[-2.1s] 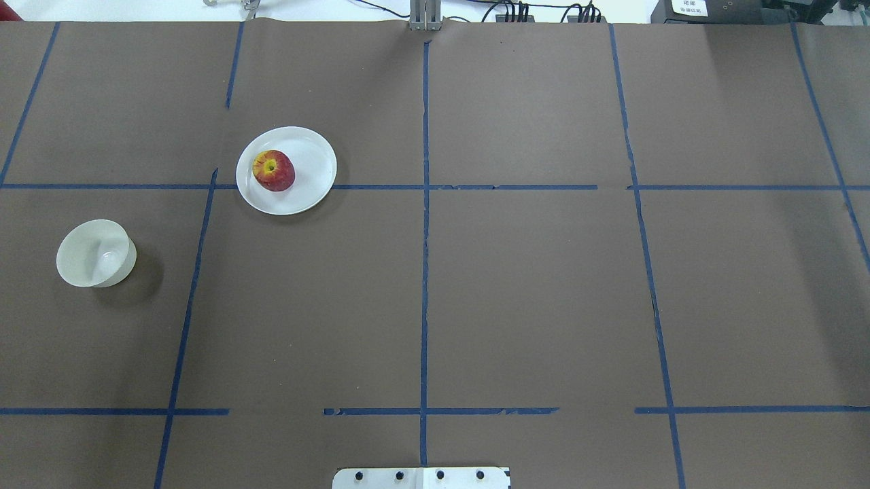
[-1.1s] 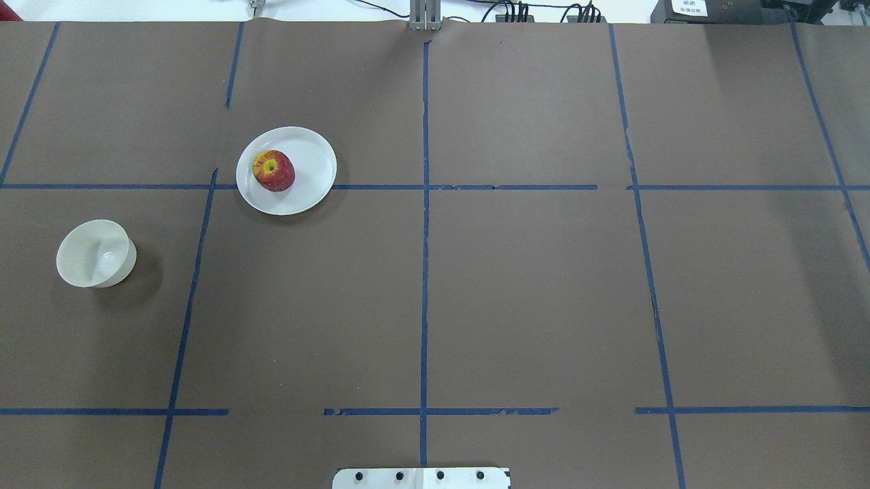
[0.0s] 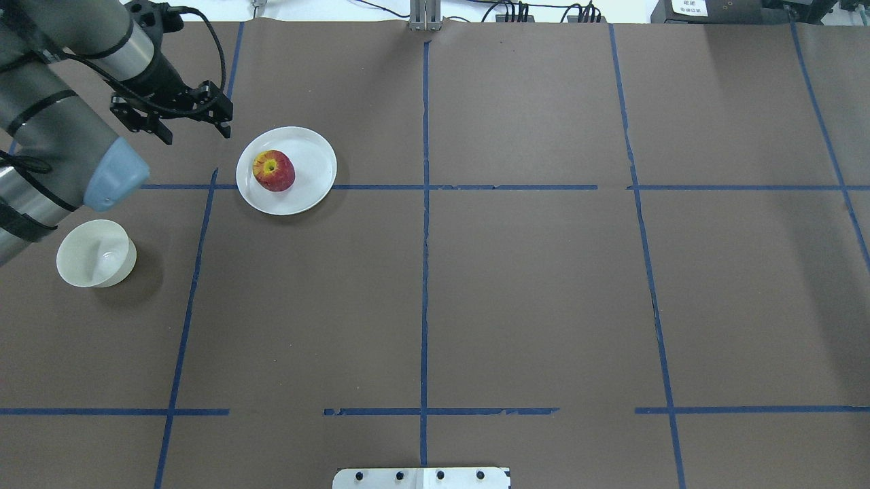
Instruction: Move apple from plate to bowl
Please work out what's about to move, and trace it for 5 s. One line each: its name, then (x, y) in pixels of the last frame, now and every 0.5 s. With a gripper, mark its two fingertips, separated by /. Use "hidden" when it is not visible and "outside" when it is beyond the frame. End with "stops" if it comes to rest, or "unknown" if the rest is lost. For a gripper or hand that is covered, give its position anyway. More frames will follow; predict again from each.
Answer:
red apple: (273, 170) (273, 170) (273, 170) (273, 170) (273, 170) (273, 170) (256, 170) (205, 169) (155, 172) (103, 211) (74, 240)
robot's left gripper: (172, 139)/(226, 134) (223, 157)/(273, 149) (243, 164)/(292, 157) (246, 169)/(293, 162) (250, 174)/(297, 168) (251, 172)/(297, 166) (257, 170)/(293, 166) (222, 136)/(261, 132) (131, 172)/(173, 173) (64, 221)/(105, 222) (55, 237)/(96, 237)

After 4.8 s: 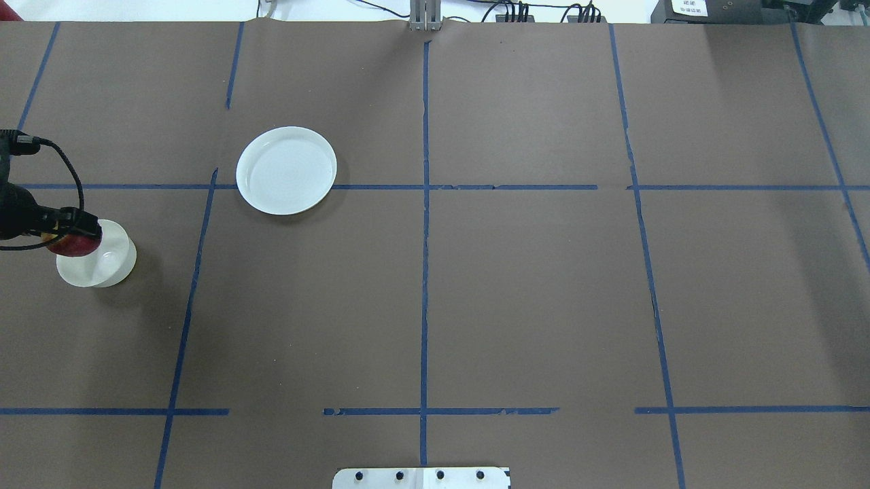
red apple: (72, 235) (77, 247) (87, 256) (94, 257) stops
robot's left gripper: (56, 232)/(97, 233) (59, 245)/(99, 245) (71, 256)/(111, 257) (72, 253)/(119, 255) (69, 247)/(120, 251) (30, 203)/(84, 213) outside outside outside outside outside

